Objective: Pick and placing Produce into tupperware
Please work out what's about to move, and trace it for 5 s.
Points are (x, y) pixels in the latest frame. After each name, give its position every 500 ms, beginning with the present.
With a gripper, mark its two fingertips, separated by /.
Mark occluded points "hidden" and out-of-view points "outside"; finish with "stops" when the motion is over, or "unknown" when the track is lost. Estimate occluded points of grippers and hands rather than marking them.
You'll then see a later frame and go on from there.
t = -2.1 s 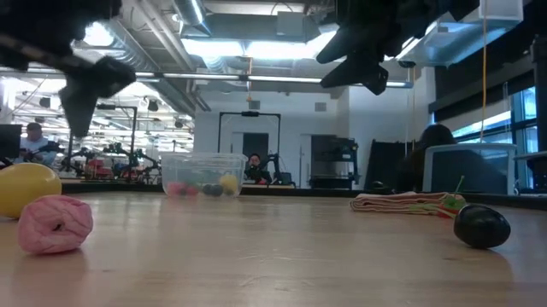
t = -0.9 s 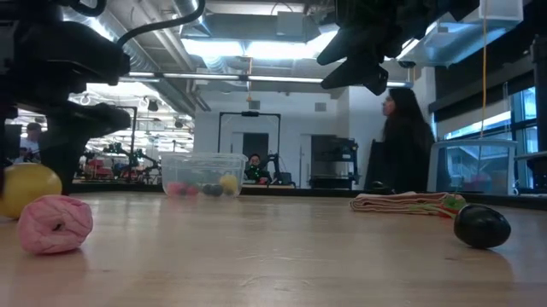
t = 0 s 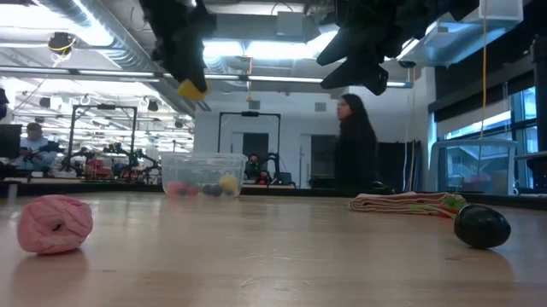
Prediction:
yellow lemon: (193, 88) (208, 142) (209, 171) (203, 177) (197, 182) stops
robot's left gripper: (195, 92)/(203, 91) (209, 144)/(219, 143) (207, 158)/(219, 157) (214, 94)/(218, 88) (113, 26)/outside outside outside outside outside outside outside
robot's right gripper: (320, 63)/(322, 86) (332, 79)/(334, 99) (340, 88)/(341, 107) (340, 88)/(341, 107) (326, 70)/(327, 92) (320, 61)/(321, 84) (320, 61)/(321, 84) (320, 61)/(322, 85) stops

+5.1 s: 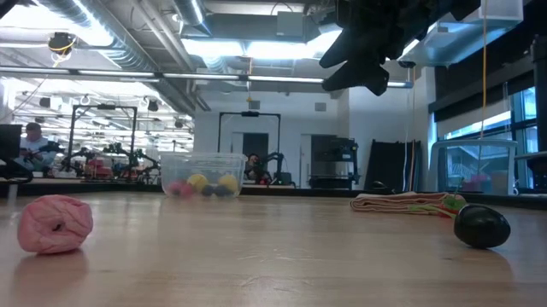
wrinkled pink fruit: (55, 224) (55, 224) (55, 224) (55, 224) (55, 224) (55, 224) (55, 224) (55, 224) (47, 224) (14, 225) (24, 212)
small dark fruit: hidden hidden (174, 136) (199, 157) (195, 189) (193, 189) (193, 189) (193, 189) (193, 189) hidden hidden
robot's left gripper: outside (9, 171)/outside (188, 144)/(192, 143) (197, 152)/(203, 151) (208, 150)/(217, 146) (222, 30)/(216, 9) (179, 8)/outside (168, 41)/(155, 15) (166, 47)/(154, 21) stops
robot's right gripper: (322, 65)/(324, 88) (322, 64)/(323, 87) (314, 62)/(317, 84) (315, 63)/(316, 84) (314, 64)/(316, 84) outside/(288, 26) (195, 7)/(198, 39) (109, 105)/(107, 111) (15, 210)/(34, 197) outside/(14, 240) outside/(6, 236)

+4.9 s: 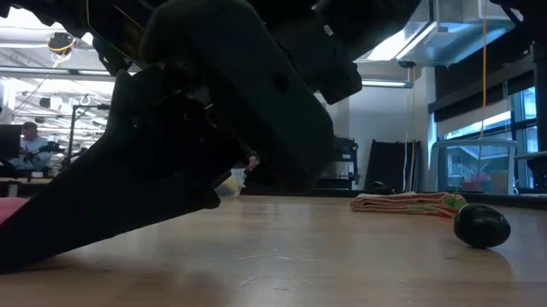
wrinkled pink fruit: (9, 225) (83, 160) (158, 95) (185, 21) (189, 31) (184, 24) (181, 16) (178, 11) (177, 9) (176, 9) (178, 13)
robot's left gripper: (165, 48)/(153, 21) (165, 47)/(153, 21) (167, 43)/(156, 14) outside outside (187, 11)/(182, 12) (187, 7)/(179, 8) (189, 2)/(179, 2) (188, 5)/(181, 6) stops
robot's right gripper: outside/(10, 238) outside (143, 70)/(149, 81) (180, 11)/(184, 24) (185, 24)/(190, 35) (179, 13)/(183, 25) (175, 3)/(179, 15) (174, 2)/(178, 15) outside/(176, 8) outside/(176, 9) outside/(187, 36)

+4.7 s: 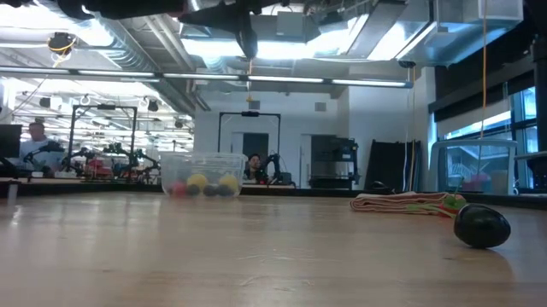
wrinkled pink fruit: (176, 9) (179, 16) (190, 51) (195, 105) (199, 142) (208, 170) (214, 186) stops
robot's left gripper: (187, 4)/(184, 5) (187, 10)/(186, 11) (193, 53)/(197, 53) (201, 109)/(205, 107) (198, 136)/(203, 134) (194, 136)/(205, 131) (203, 79)/(191, 52) (193, 88)/(182, 59) (183, 88)/(170, 58) (177, 94)/(163, 64) (178, 96)/(164, 67)
robot's right gripper: outside/(179, 17) outside/(197, 34) (273, 62)/(284, 92) (309, 126)/(317, 145) (306, 127)/(315, 146) (304, 127)/(314, 146) (376, 119)/(359, 145) (410, 77)/(399, 122) (483, 208)/(441, 201) (532, 238)/(477, 223) (537, 272)/(485, 248)

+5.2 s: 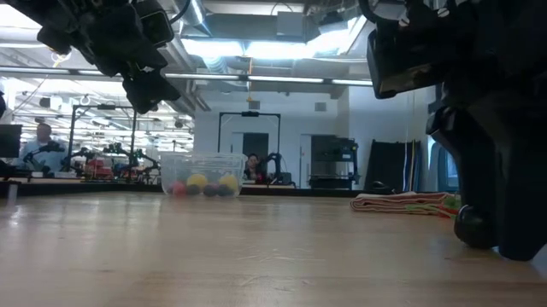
glossy black oval fruit: (482, 227) (482, 227) (477, 226) (398, 193) (297, 107) (231, 35) (231, 48) (233, 102) (223, 149) (207, 176) (199, 183)
robot's left gripper: (178, 96)/(165, 67) (178, 96)/(165, 67) (178, 96)/(165, 67) (178, 96)/(165, 68) (171, 55)/(150, 21) (170, 5)/outside (176, 9)/outside (177, 15)/outside (177, 15)/outside (177, 15)/outside (177, 27)/(171, 2)
robot's right gripper: (530, 269)/(488, 249) (496, 260)/(473, 247) (481, 256)/(466, 246) (407, 217)/(403, 212) (253, 104)/(259, 109) (214, 28)/(221, 35) (225, 51)/(232, 56) (219, 126)/(226, 128) (221, 140)/(229, 142) (223, 138)/(234, 142) (272, 66)/(280, 77)

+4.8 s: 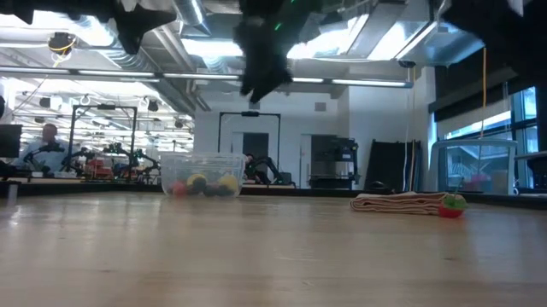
small pink fruit: hidden hidden hidden hidden hidden hidden hidden hidden (455, 140) (298, 28) (248, 14)
robot's left gripper: (176, 17)/outside (181, 34)/(177, 11) (182, 39)/(179, 18) (181, 47)/(182, 29) (181, 51)/(183, 34) (180, 51)/(183, 34) (180, 51)/(183, 34) (180, 51)/(183, 35) (180, 52)/(183, 33) (188, 17)/(188, 17) (211, 14)/(214, 25)
robot's right gripper: (243, 96)/(252, 104) (324, 65)/(330, 75) (429, 127)/(424, 132) (476, 182)/(464, 179) (461, 178)/(445, 179) (459, 188)/(443, 187) (464, 219)/(446, 213) (469, 221)/(460, 219) (469, 151)/(461, 156) (283, 10)/(284, 17) (235, 9)/(236, 17)

